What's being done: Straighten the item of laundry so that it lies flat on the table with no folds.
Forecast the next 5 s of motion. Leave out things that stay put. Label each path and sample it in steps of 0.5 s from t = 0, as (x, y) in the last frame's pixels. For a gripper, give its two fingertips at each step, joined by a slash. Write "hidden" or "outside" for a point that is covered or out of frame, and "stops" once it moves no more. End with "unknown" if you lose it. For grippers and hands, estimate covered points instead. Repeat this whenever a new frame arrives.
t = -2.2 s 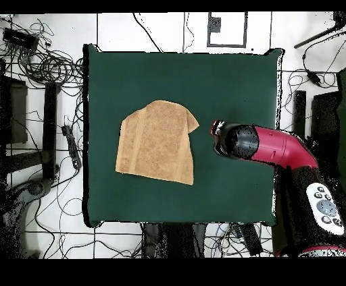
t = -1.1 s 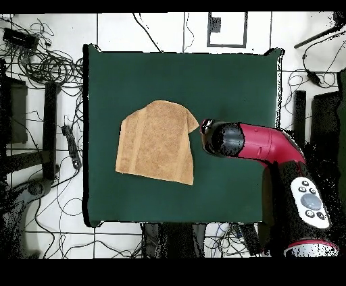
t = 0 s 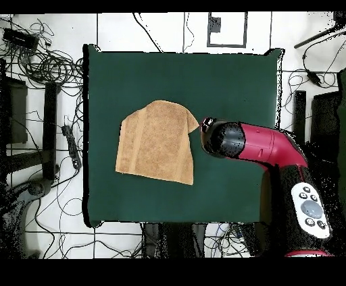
gripper: (215, 125)/(225, 129) (214, 125)/(224, 129) (208, 123)/(219, 128) (205, 120)/(215, 125) (207, 118)/(217, 123) (214, 125)/(224, 131) (214, 133)/(225, 140) (217, 127)/(227, 134) (217, 124)/(227, 131) (210, 126)/(219, 132) (199, 127)/(209, 133)

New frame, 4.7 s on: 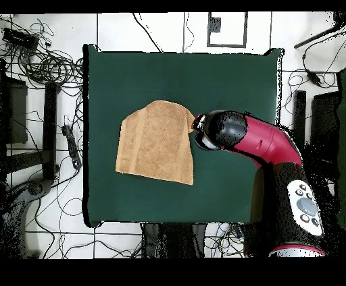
gripper: (204, 126)/(214, 132) (196, 127)/(206, 133) (194, 125)/(204, 131) (196, 122)/(206, 128) (198, 117)/(208, 123) (201, 110)/(211, 116) (202, 106)/(212, 112) (198, 109)/(207, 115) (193, 111)/(203, 117) stops

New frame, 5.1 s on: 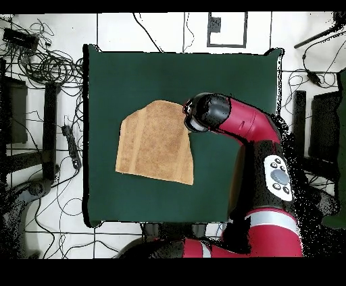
gripper: (195, 111)/(204, 117) (196, 111)/(206, 118) (195, 114)/(204, 120) (190, 118)/(199, 124) (192, 119)/(201, 125) (193, 120)/(201, 126) stops

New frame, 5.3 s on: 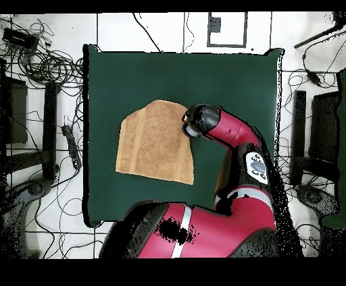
tan towel: (156, 142) (156, 142) (156, 142) (157, 143) (161, 144) (165, 145) (168, 145) (171, 145) (174, 144) (179, 143) (179, 142)
gripper: (191, 122)/(199, 128) (193, 123)/(195, 124) (194, 123)/(194, 123) (195, 124)/(195, 124) (205, 128)/(205, 128) (218, 134)/(218, 134) (222, 135)/(222, 135) (225, 134)/(225, 134) (229, 136)/(229, 136) (232, 132)/(232, 132) (230, 128)/(230, 129)

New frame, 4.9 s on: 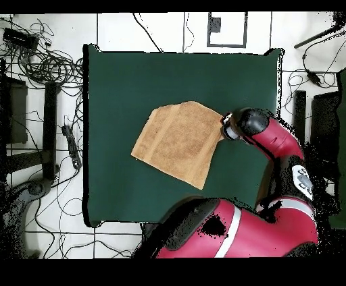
gripper: (230, 129)/(230, 129) (228, 128)/(228, 128) (226, 129)/(226, 129) (225, 131)/(225, 131) (226, 132)/(226, 132) (226, 132)/(226, 132) (226, 132)/(227, 132) (226, 131)/(228, 133) (223, 129)/(231, 135) stops

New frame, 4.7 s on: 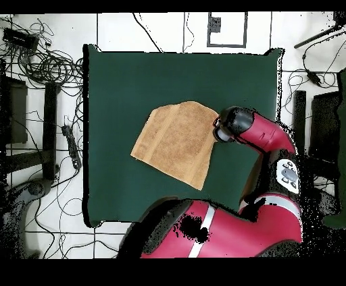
gripper: (223, 129)/(231, 135) (222, 129)/(230, 135) (222, 130)/(230, 137) (221, 134)/(229, 140) (221, 137)/(229, 144) (220, 139)/(228, 146) (220, 140)/(228, 146) (220, 140)/(228, 146) (220, 140)/(228, 146) (220, 140)/(228, 146) (222, 137)/(230, 144)

